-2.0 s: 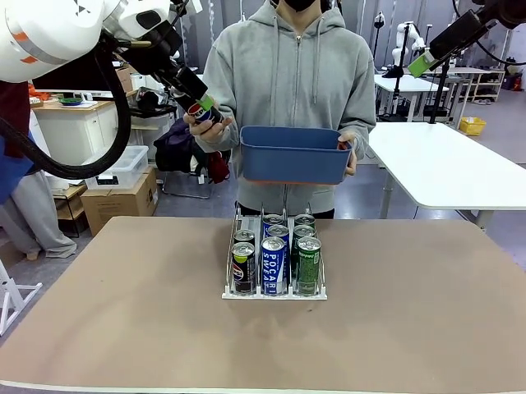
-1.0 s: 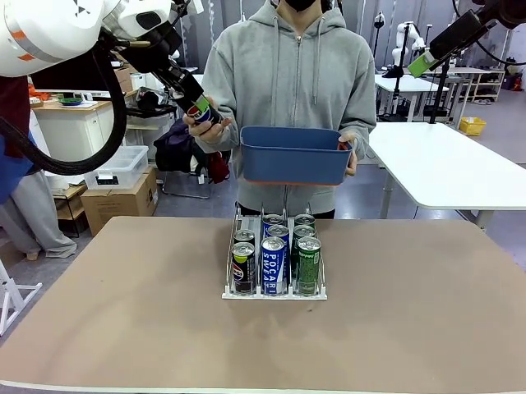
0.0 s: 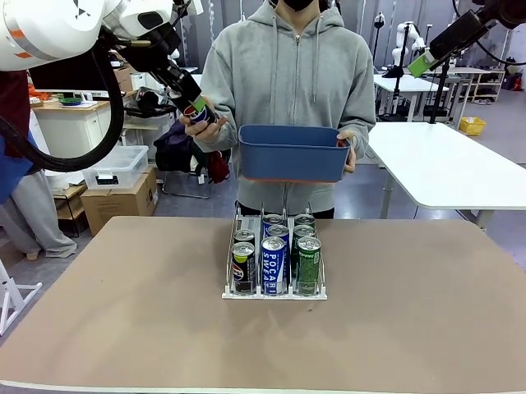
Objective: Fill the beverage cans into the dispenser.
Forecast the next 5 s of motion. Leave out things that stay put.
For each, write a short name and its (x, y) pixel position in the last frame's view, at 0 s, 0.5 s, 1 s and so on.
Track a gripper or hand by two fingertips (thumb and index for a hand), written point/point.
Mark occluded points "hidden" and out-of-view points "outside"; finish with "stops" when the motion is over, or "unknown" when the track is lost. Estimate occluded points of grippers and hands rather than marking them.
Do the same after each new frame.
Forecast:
black Pepsi can: (195, 108) (195, 108) (194, 111) (194, 112) (194, 112) (196, 120) (200, 140) (201, 162) (203, 184) (205, 205) (215, 234)
blue plastic bin: (293, 154) (293, 153) (287, 147) (274, 145) (269, 143) (277, 143) (283, 144) stops
hand on the left: (205, 98)/(188, 122) (205, 98)/(189, 122) (231, 119)/(230, 151) (229, 126)/(231, 157) (226, 127)/(226, 155) (234, 127)/(233, 153) (240, 128)/(238, 154) stops
hand on the right: (337, 137)/(344, 167) (337, 136)/(344, 167) (330, 130)/(338, 159) (317, 126)/(325, 154) (311, 124)/(319, 152) (320, 125)/(327, 153) (326, 127)/(332, 155) stops
robot's left gripper: (200, 106)/(185, 97) (200, 107)/(186, 98) (200, 108)/(186, 99) (200, 108)/(186, 99) (200, 108)/(186, 99) (199, 113)/(183, 104) (215, 145)/(196, 134) (215, 188)/(196, 175) (216, 191)/(197, 177) (218, 202)/(198, 187) (232, 233)/(210, 216)

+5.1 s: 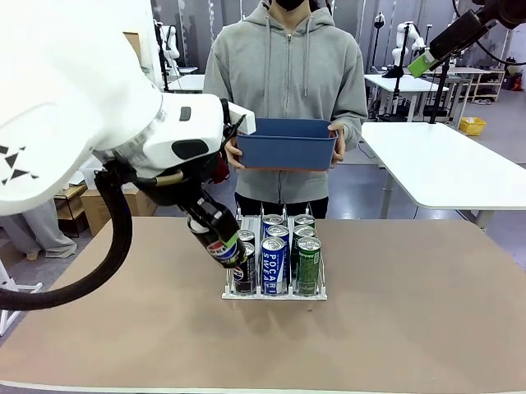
black Pepsi can: (217, 240) (238, 272) (235, 265) (235, 260) (235, 261) (233, 265) (232, 269) (232, 271) (235, 268) (238, 262) (241, 257)
black Pepsi can: (243, 268) hidden hidden (243, 268) (243, 268) (244, 268) (245, 267) (247, 265) (248, 261) (248, 256) (248, 250)
robot's left gripper: (233, 241)/(212, 224) (253, 273)/(231, 254) (256, 263)/(235, 247) (247, 259)/(225, 247) (248, 260)/(226, 247) (248, 260)/(226, 248) (244, 270)/(220, 261) (245, 270)/(222, 262) (249, 262)/(226, 254) (249, 257)/(227, 250) (252, 253)/(231, 246)

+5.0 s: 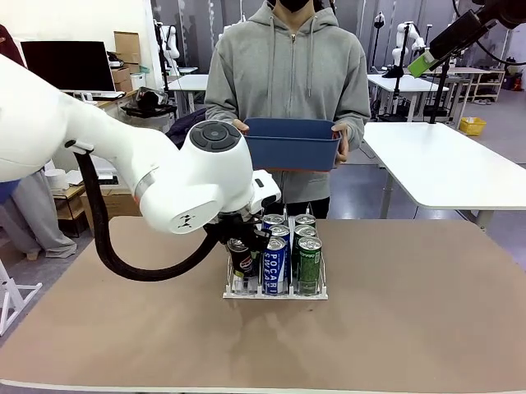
black Pepsi can: (241, 257) (243, 258) (245, 259) (245, 263) (245, 266) stops
robot's left gripper: (252, 253)/(231, 246) (259, 257)/(238, 252) (257, 255)/(236, 250) (257, 260)/(237, 253) (259, 263)/(232, 254) (259, 259)/(225, 248) (257, 249)/(221, 237) (256, 251)/(221, 240) (241, 224)/(206, 213) (192, 161)/(162, 154) (172, 97)/(143, 92)

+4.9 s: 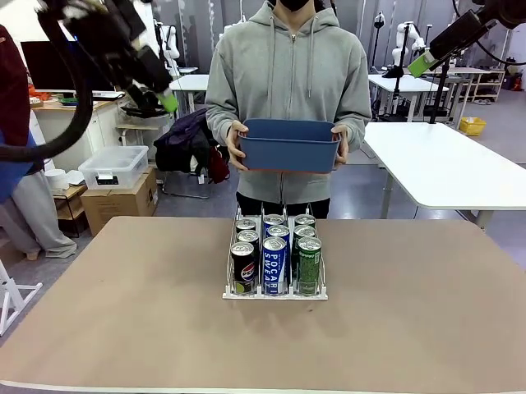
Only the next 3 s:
robot's left gripper: (173, 111)/(145, 105) (159, 49)/(132, 47) (154, 30)/(126, 29) stops

